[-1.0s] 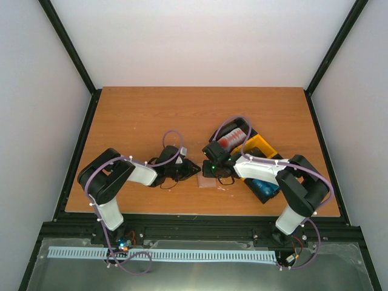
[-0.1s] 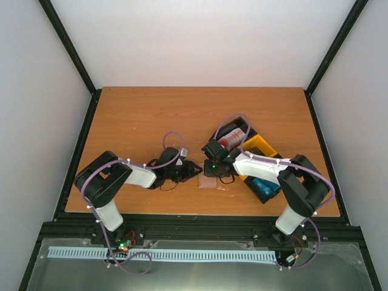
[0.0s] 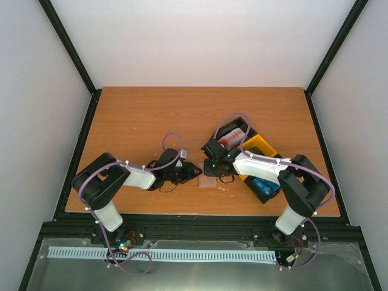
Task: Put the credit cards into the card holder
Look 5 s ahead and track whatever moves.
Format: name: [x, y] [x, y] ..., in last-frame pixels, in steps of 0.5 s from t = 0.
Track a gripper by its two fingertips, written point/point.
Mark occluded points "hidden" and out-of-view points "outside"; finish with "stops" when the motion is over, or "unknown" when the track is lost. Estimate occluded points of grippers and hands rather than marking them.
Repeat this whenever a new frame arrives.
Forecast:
robot's left gripper: [195, 176]/[201, 173] [199, 178]/[204, 176] [200, 179]/[204, 176] [200, 179]/[204, 176] [200, 179]/[204, 176] [202, 179]/[207, 175] stops
robot's right gripper: [208, 170]/[213, 170] [205, 171]/[212, 170] [209, 172]/[215, 171] [214, 172]/[217, 171] [217, 170]/[217, 170] [216, 170]/[216, 170] stops

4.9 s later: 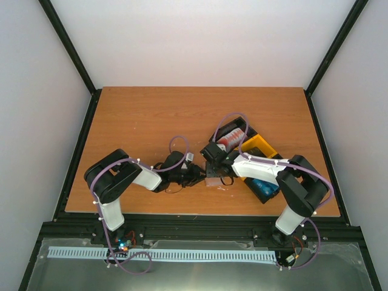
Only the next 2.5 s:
robot's left gripper: [203, 179]/[207, 176] [204, 179]/[207, 176] [201, 178]/[207, 174] [174, 170]/[188, 164] [136, 150]/[154, 145] [119, 149]/[139, 144]
robot's right gripper: [214, 170]/[214, 170] [212, 170]/[212, 170] [210, 169]/[217, 169] [229, 154]/[246, 155] [271, 153]/[296, 158] [289, 156]/[314, 163]

